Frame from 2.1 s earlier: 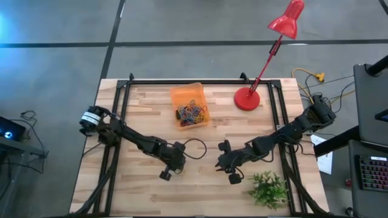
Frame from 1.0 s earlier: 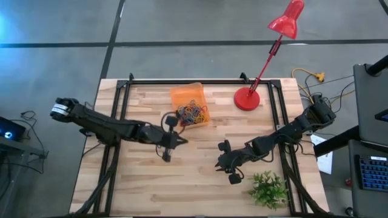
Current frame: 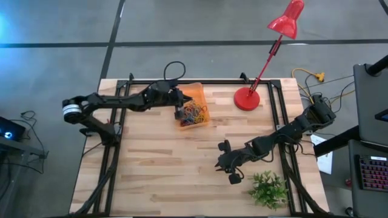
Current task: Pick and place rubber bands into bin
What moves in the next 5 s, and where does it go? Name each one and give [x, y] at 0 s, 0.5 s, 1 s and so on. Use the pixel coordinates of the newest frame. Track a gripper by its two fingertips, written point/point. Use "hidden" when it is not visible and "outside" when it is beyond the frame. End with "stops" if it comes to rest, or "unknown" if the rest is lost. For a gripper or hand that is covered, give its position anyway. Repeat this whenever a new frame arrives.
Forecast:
yellow rubber band: [193, 102] [194, 101] [193, 111] stops
robot's left gripper: [191, 98]/[191, 98] [193, 97]/[193, 97] [192, 95]/[193, 100] [195, 90]/[197, 95] [184, 103]/[184, 109] [170, 108]/[170, 114] [165, 113]/[165, 118] [163, 114]/[163, 120] [160, 117]/[160, 123] [160, 120]/[160, 126] [156, 125]/[156, 131]
robot's right gripper: [216, 170]/[215, 168] [216, 170]/[215, 168] [215, 170]/[214, 168] [211, 155]/[210, 152] [232, 132]/[231, 128] [242, 126]/[242, 123] [244, 128]/[244, 125] [248, 128]/[248, 125] [246, 130]/[246, 128] [246, 133]/[246, 130] [245, 134]/[245, 131]

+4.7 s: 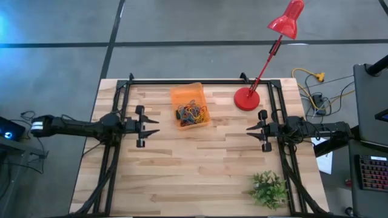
robot's left gripper: [160, 122]/[160, 128] [152, 126]/[152, 132] [154, 128]/[154, 134] stops

